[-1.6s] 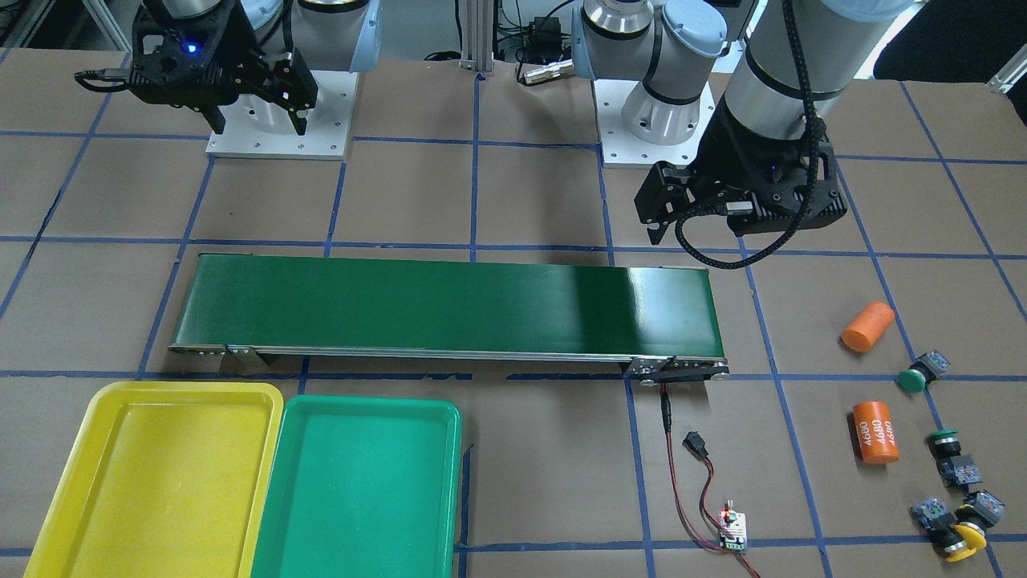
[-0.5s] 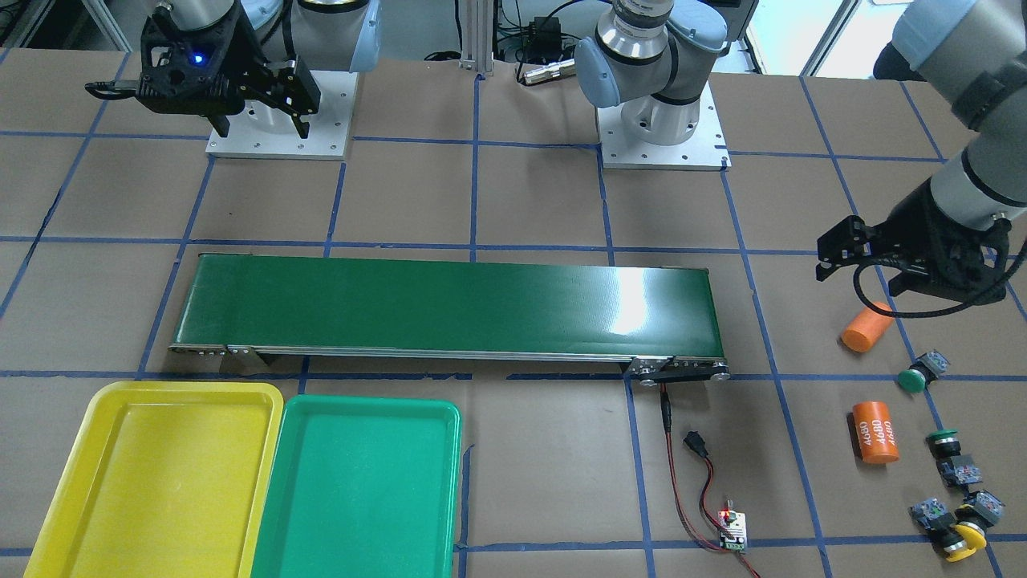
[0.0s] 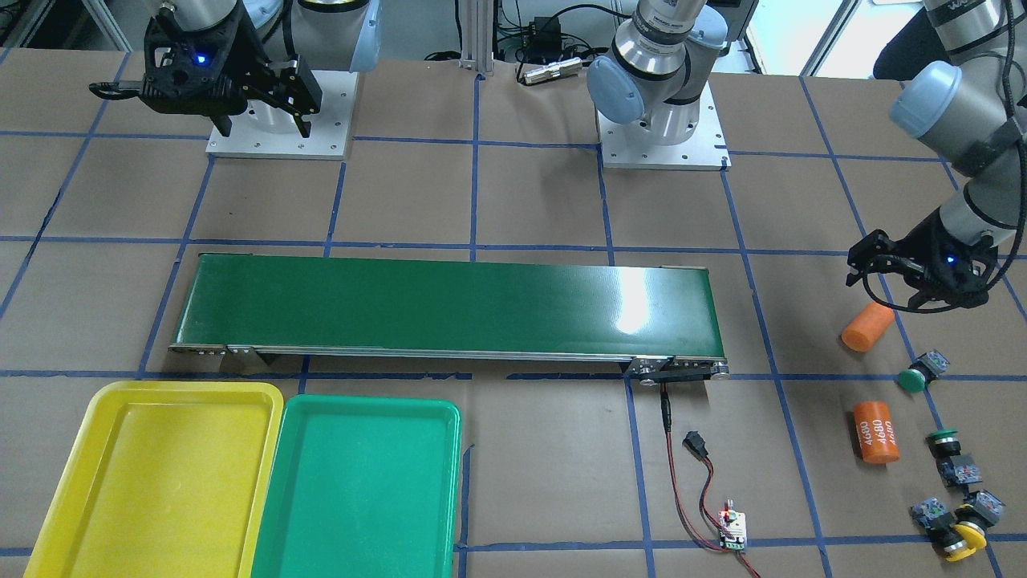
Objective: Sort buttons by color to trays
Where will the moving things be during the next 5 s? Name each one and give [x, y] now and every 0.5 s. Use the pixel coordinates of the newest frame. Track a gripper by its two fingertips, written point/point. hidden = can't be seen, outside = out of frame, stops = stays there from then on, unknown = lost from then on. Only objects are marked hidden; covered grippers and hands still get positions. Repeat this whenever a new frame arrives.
plain orange cylinder: [868, 326] [868, 326] [868, 325] [868, 320] [836, 315] [770, 310] [705, 305] [676, 303] [663, 303] [653, 303] [643, 303]
robot's left gripper: [905, 305]/[848, 283] [898, 322]/[846, 295] [887, 339]/[840, 310] [876, 336]/[851, 317] [846, 331]/[827, 307] [728, 327]/[720, 301] [692, 320]/[683, 294] [699, 327]/[679, 279] [785, 333]/[748, 282] [885, 358]/[830, 322] [910, 404]/[855, 387]
robot's right gripper: [305, 135]/[233, 133] [308, 136]/[236, 133] [308, 136]/[237, 133] [305, 139]/[233, 137] [300, 148]/[225, 147] stops

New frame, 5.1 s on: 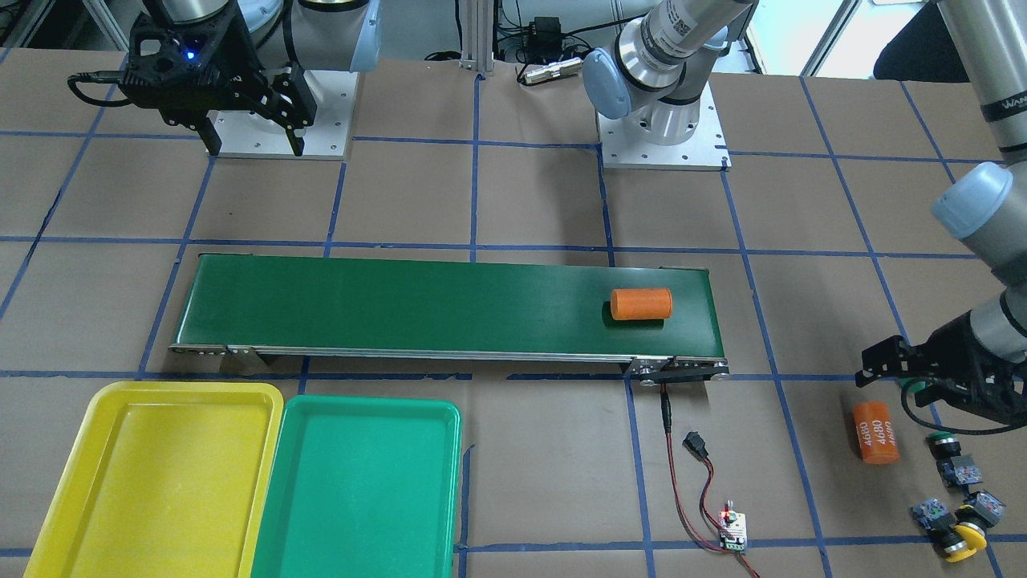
plain orange cylinder: [640, 303] [630, 303] [619, 303] [607, 303] [593, 302] [579, 302] [568, 302] [556, 302] [545, 302] [534, 301] [522, 301]
orange cylinder marked 4680: [875, 432] [877, 431] [879, 431] [855, 408] [769, 334] [684, 314] [663, 308] [652, 303] [640, 299] [628, 298] [617, 297]
robot's left gripper: [906, 411]/[852, 396] [894, 423]/[844, 415] [889, 430]/[860, 424] [855, 389]/[827, 369] [754, 334]/[738, 306] [689, 328]/[682, 300] [672, 322]/[666, 294] [688, 322]/[675, 271] [814, 333]/[772, 283] [901, 352]/[842, 310] [958, 378]/[897, 348]

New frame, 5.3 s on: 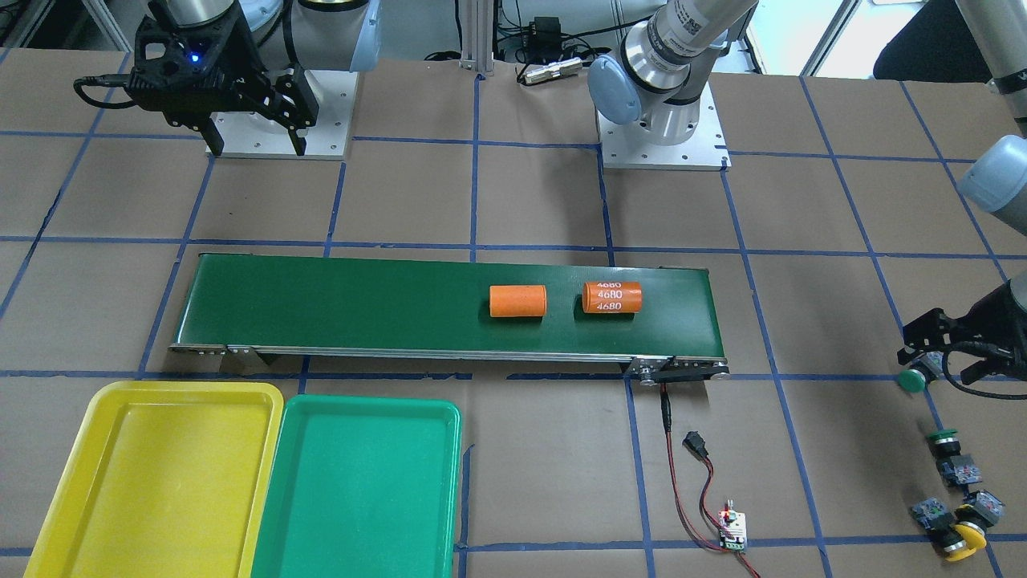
plain orange cylinder: [517, 300] [506, 300] [496, 300] [486, 300] [476, 300] [464, 300] [454, 300] [445, 299] [436, 299] [424, 298] [412, 297]
orange cylinder marked 4680: [611, 297] [601, 297] [591, 297] [581, 297] [571, 297] [560, 297] [550, 297] [541, 296] [532, 295] [521, 295] [510, 295]
green push button: [921, 371] [921, 371] [921, 371] [918, 368] [867, 345] [766, 301] [709, 288] [679, 295] [653, 300] [642, 300] [631, 300]
robot's left gripper: [959, 380]/[900, 360] [958, 376]/[903, 362] [945, 377]/[896, 350] [927, 374]/[899, 354] [898, 342]/[878, 322] [779, 306]/[766, 282] [695, 299]/[689, 276] [672, 315]/[667, 288] [710, 333]/[691, 283] [855, 380]/[805, 332] [949, 444]/[885, 404]

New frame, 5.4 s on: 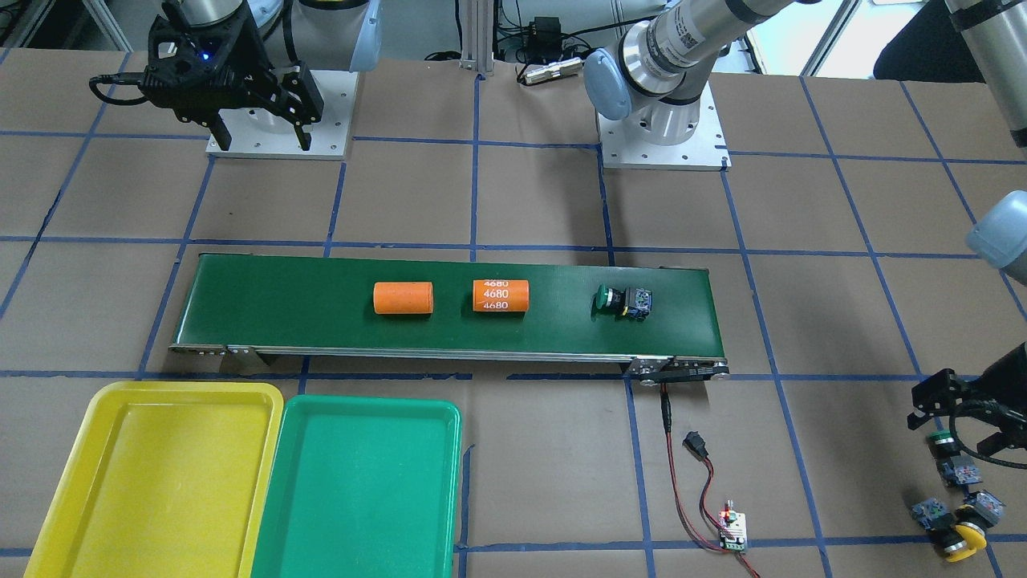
plain orange cylinder: [403, 297] [391, 297] [380, 297] [369, 297] [357, 296] [346, 296] [335, 295] [324, 295] [313, 295] [301, 295] [290, 294]
orange cylinder marked 4680: [501, 295] [489, 295] [478, 294] [467, 294] [455, 294] [444, 294] [433, 294] [422, 293] [411, 292] [400, 292] [389, 292]
green push button: [623, 300] [612, 300] [601, 300] [590, 300] [579, 300] [569, 299] [558, 299] [548, 299] [538, 298] [527, 298] [516, 297]
green push button: [953, 459] [953, 459] [953, 459] [952, 458] [923, 436] [894, 413] [837, 383] [724, 338] [654, 312] [639, 309] [624, 306]
robot's left gripper: [975, 450]/[911, 427] [986, 451]/[927, 444] [972, 447]/[920, 450] [977, 441]/[932, 448] [967, 453]/[933, 458] [945, 445]/[924, 447] [835, 372]/[814, 371] [697, 323]/[674, 322] [660, 305]/[637, 302] [711, 311]/[656, 309] [837, 384]/[783, 393]
robot's right gripper: [305, 149]/[232, 148] [305, 156]/[232, 154] [301, 197]/[225, 195] [309, 214]/[235, 209] [338, 216]/[268, 205] [338, 215]/[268, 202] [330, 219]/[276, 187] [325, 224]/[289, 180] [349, 226]/[324, 176] [353, 227]/[335, 175] [374, 237]/[360, 184]

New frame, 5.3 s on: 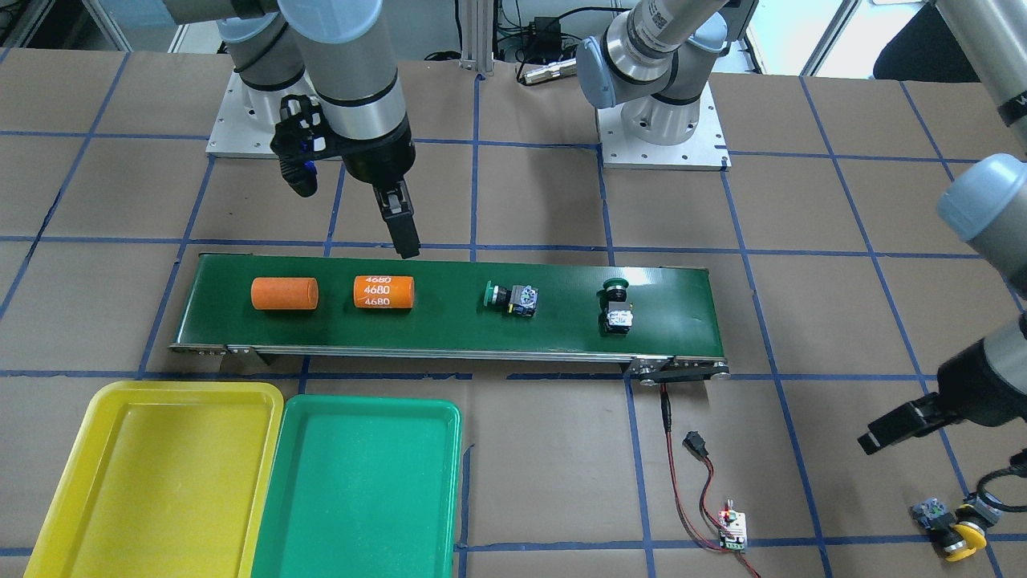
plain orange cylinder: [284, 294] [273, 293] [262, 292] [252, 292] [240, 292] [228, 291] [216, 291] [204, 290] [188, 291] [157, 304] [137, 313]
orange cylinder marked 4680: [383, 292] [372, 291] [361, 291] [351, 291] [340, 290] [328, 289] [317, 289] [305, 289] [295, 287] hidden hidden
green push button: [510, 297] [500, 297] [490, 297] [479, 297] [468, 296] [457, 296] [449, 297] [434, 307] [386, 338] [355, 387] [341, 413]
green push button: [616, 305] [606, 305] [596, 305] [585, 305] [574, 305] [563, 305] [552, 305] [541, 303] [529, 303] [518, 303] [507, 303]
yellow push button: [942, 528] [942, 528] [942, 528] [942, 528] [943, 522] [943, 516] [909, 479] [807, 388] [712, 329] [671, 319] [646, 314]
robot's left gripper: [904, 427]/[853, 442] [965, 482]/[914, 501] [978, 518]/[922, 532] [960, 512]/[914, 532] [953, 506]/[911, 527] [942, 512]/[920, 523] [924, 475]/[903, 483] [805, 371]/[782, 374] [714, 313]/[690, 312] [670, 303]/[648, 302] [694, 313]/[650, 312]
robot's right gripper: [405, 253]/[392, 201] [446, 277]/[432, 226] [483, 302]/[467, 253] [488, 309]/[473, 260] [481, 317]/[469, 267] [462, 318]/[453, 275] [457, 315]/[451, 284] [456, 316]/[451, 293] [385, 356]/[383, 330] [349, 403]/[346, 375] [351, 441]/[349, 413]

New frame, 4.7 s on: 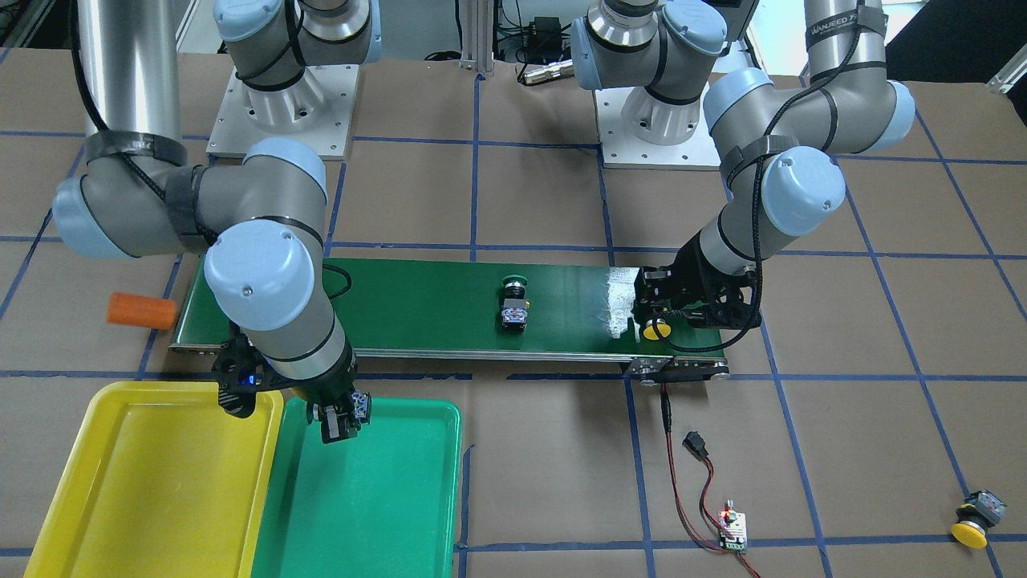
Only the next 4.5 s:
plain orange cylinder: [143, 310] [133, 315] [123, 319] [116, 323] [116, 323] [116, 323] [116, 323] [114, 324] stops
orange cylinder marked 4680: hidden hidden hidden hidden hidden hidden [196, 283] [188, 280] [173, 275] [157, 270]
green push button: [342, 408] [341, 417] [341, 427] stops
green push button: [513, 303] [502, 303] [490, 302] [478, 302] [466, 302] [454, 302] [442, 302] [431, 302] [422, 301] [412, 300]
yellow push button: [653, 315] [641, 313] [629, 312] [617, 311] [605, 311] [594, 311] [582, 310] [571, 310] [560, 310] [550, 310]
yellow push button: [976, 519] [976, 519] [976, 519] [976, 519] [976, 519] [976, 519] [976, 519] [951, 496] [905, 453] [858, 410]
robot's left gripper: [668, 305]/[641, 304] [759, 322]/[704, 322] [925, 384]/[863, 374] [977, 425]/[917, 406] [1009, 454]/[946, 427] [1018, 492]/[955, 461] [1014, 522]/[950, 488] [988, 526]/[944, 500] [956, 484]/[930, 469] [863, 401]/[838, 397]
robot's right gripper: [349, 424]/[347, 396] [348, 446]/[346, 418] [343, 449]/[342, 421] [342, 456]/[337, 411] [335, 422]/[310, 365] [341, 345]/[288, 306] [396, 301]/[331, 284] [420, 301]/[358, 295] [426, 303]/[367, 299] [428, 305]/[371, 302]

